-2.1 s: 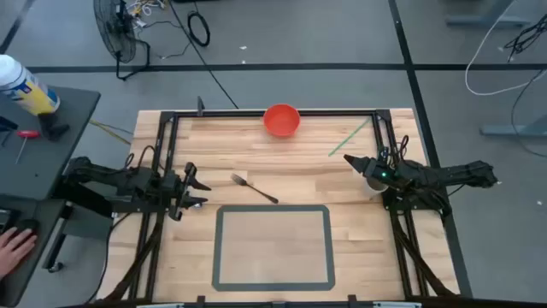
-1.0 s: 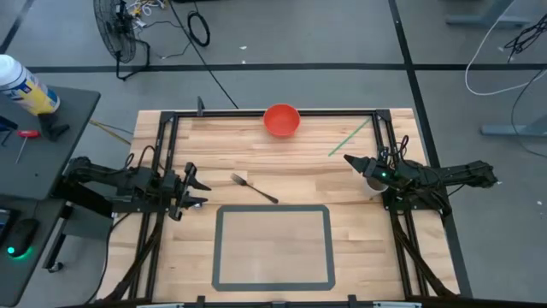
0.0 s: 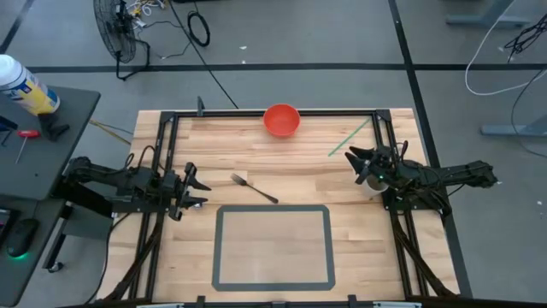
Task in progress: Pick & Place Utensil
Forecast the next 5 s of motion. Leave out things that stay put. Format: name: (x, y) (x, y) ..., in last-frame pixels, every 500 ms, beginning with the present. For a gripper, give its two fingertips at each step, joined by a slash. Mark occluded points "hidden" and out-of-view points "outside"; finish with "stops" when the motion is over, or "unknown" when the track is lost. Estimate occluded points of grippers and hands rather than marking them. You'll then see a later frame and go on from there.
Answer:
robot's right gripper: (345, 152)/(350, 147) (347, 151)/(352, 143) (337, 161)/(341, 150) (322, 174)/(323, 163) (291, 172)/(291, 161) (276, 165)/(279, 148) (274, 150)/(277, 134) (280, 141)/(282, 127) (280, 137)/(281, 130) (280, 136)/(281, 133) (276, 146)/(276, 146)

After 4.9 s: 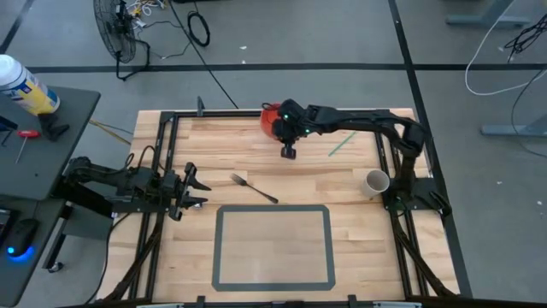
red bowl: (278, 122) (271, 157) (276, 179) (277, 204) (271, 227) (272, 233) (272, 239) (274, 241) (291, 231) (308, 221) (311, 220)
robot's right gripper: (277, 140)/(277, 139) (283, 176)/(283, 176) (287, 198)/(287, 198) (284, 227)/(284, 227) (286, 249)/(286, 249) (288, 249)/(287, 249) (285, 250)/(285, 250) (290, 260)/(290, 260) (305, 252)/(305, 252) (319, 239)/(319, 239) (324, 236)/(323, 236)

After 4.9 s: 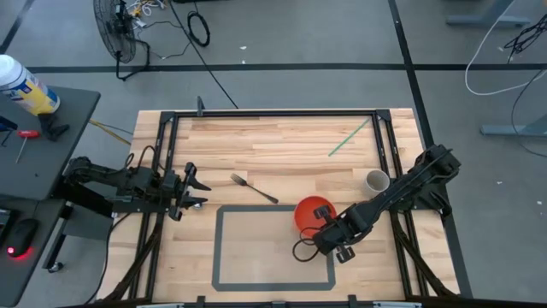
red bowl: (315, 218) (296, 225) (276, 242) stops
robot's right gripper: (324, 236)/(324, 236) (306, 245)/(306, 245) (292, 258)/(292, 257) (293, 259)/(291, 257) (296, 263)/(289, 257) (280, 248)/(277, 237) (269, 240)/(266, 230) (245, 198)/(246, 184) (245, 187)/(247, 177) (249, 187)/(252, 178) (250, 186)/(251, 183)

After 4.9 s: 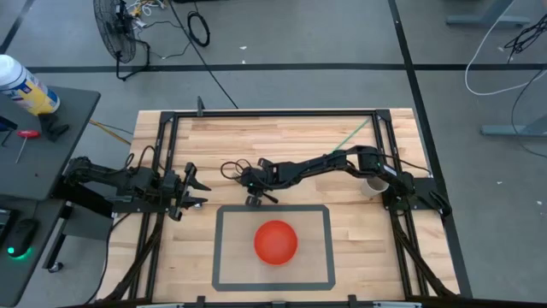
metal fork: (255, 188) (258, 188) (264, 196) (277, 220) (283, 234) hidden hidden hidden hidden hidden hidden
robot's right gripper: (250, 186)/(251, 182) (251, 185)/(251, 184) (256, 192)/(256, 191) (275, 227)/(275, 227) (284, 242)/(284, 242) stops

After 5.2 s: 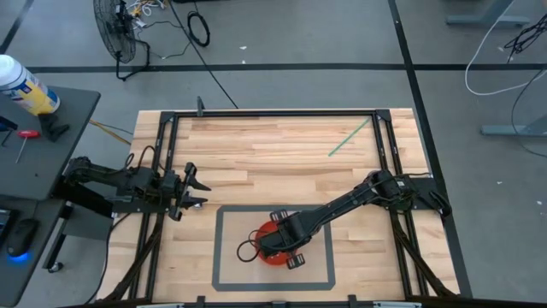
robot's right gripper: (283, 242)/(282, 240) (283, 242)/(282, 240) (283, 242)/(282, 240) (283, 242)/(282, 240) (283, 243)/(282, 238) (281, 243)/(280, 239) (285, 213)/(284, 208) (318, 165)/(318, 160) (338, 154)/(338, 150) (351, 164)/(352, 160) (366, 186)/(373, 176)

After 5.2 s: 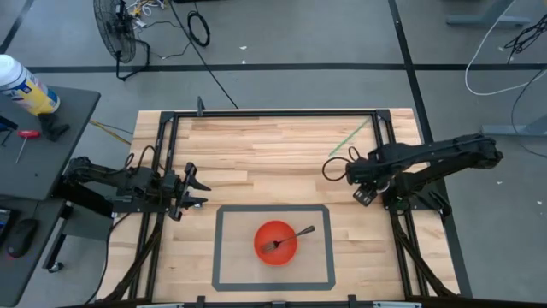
white cup: (374, 184) (372, 183) (353, 186) (346, 192) (344, 193) (344, 193) (343, 194) (339, 196) (335, 198) (325, 209) (320, 211)
robot's right gripper: (368, 193)/(376, 184) (360, 193)/(366, 188) (339, 199)/(343, 194) (354, 200)/(359, 191) (357, 230)/(368, 215) (346, 224)/(360, 209) (341, 211)/(355, 196) (330, 200)/(344, 186) (326, 203)/(337, 189) (315, 217)/(323, 200) (311, 219)/(319, 202)

